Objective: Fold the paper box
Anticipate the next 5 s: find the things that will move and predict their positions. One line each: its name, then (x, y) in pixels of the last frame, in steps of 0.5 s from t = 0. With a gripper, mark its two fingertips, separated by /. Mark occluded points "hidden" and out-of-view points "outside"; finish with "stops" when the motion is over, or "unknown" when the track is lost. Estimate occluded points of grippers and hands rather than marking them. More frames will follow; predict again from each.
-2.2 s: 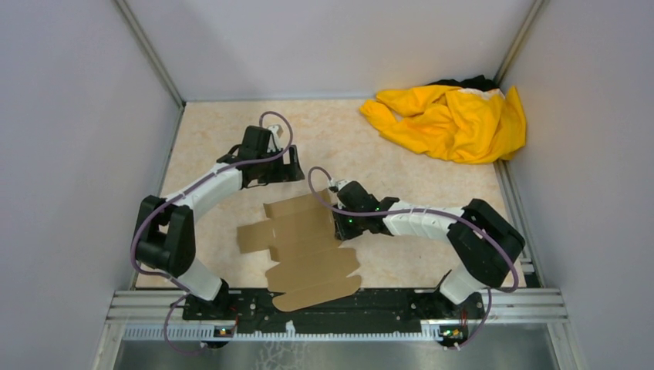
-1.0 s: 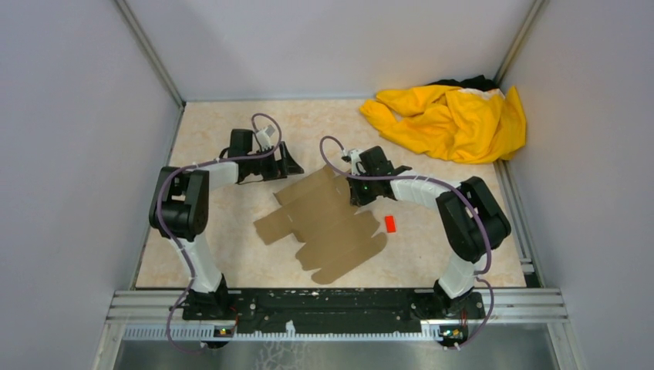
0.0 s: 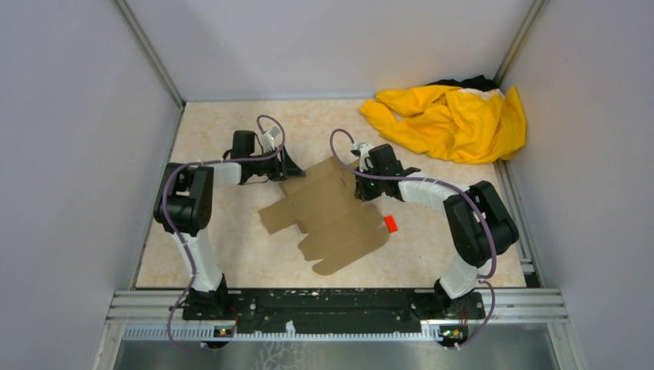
brown cardboard box: (328, 215) (328, 215) (327, 214) (332, 202) (337, 189) (329, 183) (329, 192) (322, 191) (322, 197) (325, 204) (329, 210)
robot's left gripper: (298, 176)/(305, 174) (302, 177)/(307, 176) (304, 180)/(309, 179) (306, 183)/(307, 182) (307, 168)/(308, 168) (301, 158)/(301, 159) (305, 160)/(305, 160) (300, 161)/(300, 161) (302, 169)/(302, 169) (308, 175)/(308, 175) (313, 179)/(313, 179)
robot's right gripper: (357, 195)/(357, 195) (356, 194)/(356, 194) (354, 192)/(354, 192) (353, 191)/(353, 191) (357, 181)/(364, 179) (359, 173)/(366, 172) (353, 188)/(358, 189) (353, 189)/(358, 190) (366, 144)/(369, 146) (358, 147)/(361, 150) (355, 155)/(357, 158)

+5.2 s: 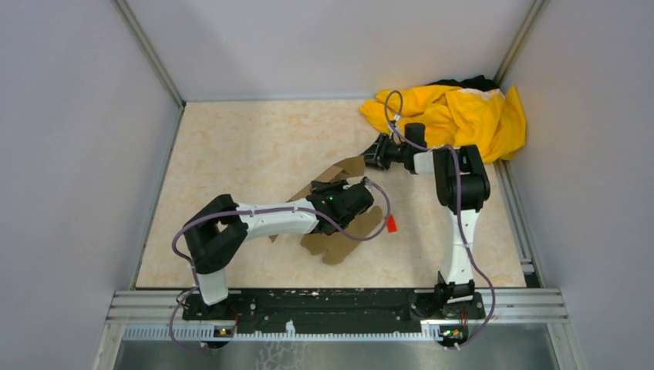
robot's left gripper: (314, 183)/(314, 183) (311, 186)/(311, 186) (312, 186)/(312, 186) (315, 188)/(315, 188) (315, 190)/(315, 190) (316, 192)/(316, 192) stops
robot's right gripper: (355, 160)/(357, 163) (355, 168)/(357, 171) (355, 174)/(357, 177) (353, 187)/(355, 188) (355, 190)/(357, 191) (347, 196)/(350, 196) (343, 195)/(348, 194) (338, 195)/(344, 192) (340, 191)/(344, 189) (341, 191)/(344, 190) (351, 187)/(353, 186)

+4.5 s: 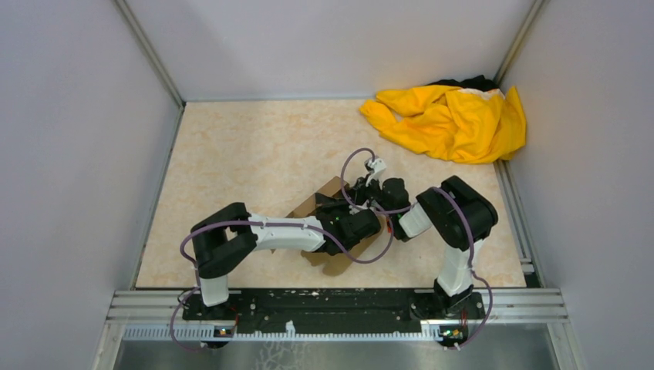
brown cardboard box: (331, 225) (337, 222) (336, 221) (334, 220) (334, 218) (338, 212) (343, 209) (345, 209) (339, 210) (333, 219) (330, 219)
robot's left gripper: (317, 195)/(317, 195) (319, 196)/(319, 196) (316, 192)/(318, 198) (312, 184)/(318, 195) (287, 163)/(304, 172) (251, 163)/(271, 163) (259, 182)/(277, 178) (265, 192)/(281, 186) (261, 191)/(276, 185) (268, 193)/(281, 186) (280, 196)/(291, 191)
robot's right gripper: (341, 191)/(344, 190) (351, 187)/(353, 186) (355, 185)/(357, 184) (346, 185)/(347, 184) (348, 190)/(350, 189) (365, 186)/(366, 185) (375, 182)/(376, 182) (376, 188)/(377, 188) (369, 190)/(371, 189) (360, 200)/(362, 198) (351, 193)/(354, 190)

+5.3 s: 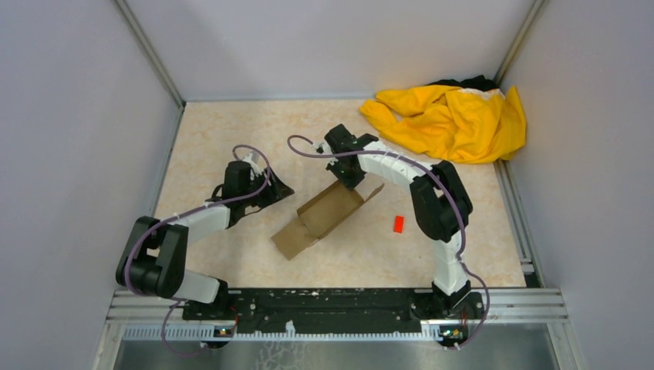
brown cardboard box: (325, 216) (325, 215) (325, 214) (325, 215) (316, 243) (315, 242) (313, 237) (312, 232) (311, 228) stops
robot's right gripper: (350, 189)/(352, 187) (350, 185)/(351, 184) (351, 183)/(353, 182) (350, 182)/(351, 181) (329, 208)/(331, 204) (329, 205)/(330, 203) (328, 199)/(328, 197) (326, 201)/(329, 194) (311, 182)/(319, 166) (356, 127)/(364, 124) (369, 187)/(371, 187)

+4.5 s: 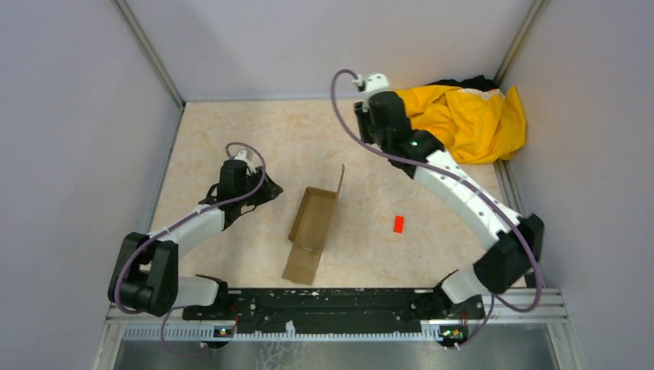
brown cardboard box: (313, 227) (313, 227) (313, 227) (313, 226) (314, 225) (315, 223) (316, 221) (317, 219) (318, 216) (322, 205) (322, 192)
robot's left gripper: (273, 192)/(281, 189) (286, 191)/(288, 190) (298, 190)/(300, 190) (302, 190)/(303, 189) (270, 195)/(279, 192) (258, 191)/(270, 187) (257, 191)/(271, 187) (255, 193)/(280, 185) (254, 192)/(279, 185) (256, 195)/(280, 187) (259, 199)/(283, 191)
robot's right gripper: (362, 126)/(369, 123) (367, 189)/(370, 188) (348, 200)/(350, 200) (338, 193)/(340, 193) (325, 186)/(327, 186) (311, 183)/(319, 182) (338, 153)/(356, 142) (323, 192)/(334, 174) (319, 193)/(322, 188) (320, 177)/(320, 176) (316, 167)/(316, 166)

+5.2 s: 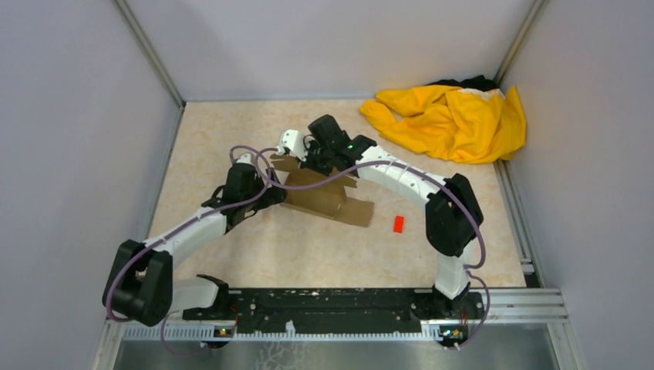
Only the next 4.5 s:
brown cardboard box: (320, 190) (319, 186) (319, 184) (319, 184) (319, 184) (319, 184) (319, 184) (320, 181) (321, 178) (322, 176)
robot's left gripper: (261, 199)/(285, 192) (261, 195)/(282, 189) (264, 186)/(290, 184) (263, 184)/(290, 185) (268, 188)/(288, 191) (275, 186)/(287, 187) (281, 188)/(285, 188) stops
robot's right gripper: (312, 167)/(312, 165) (306, 160)/(309, 150) (346, 132)/(354, 127) (362, 171)/(372, 171) (365, 183)/(375, 185) (368, 185)/(377, 186) (369, 189)/(379, 191) (376, 188)/(385, 190) (382, 198)/(383, 198) (382, 196)/(382, 196)

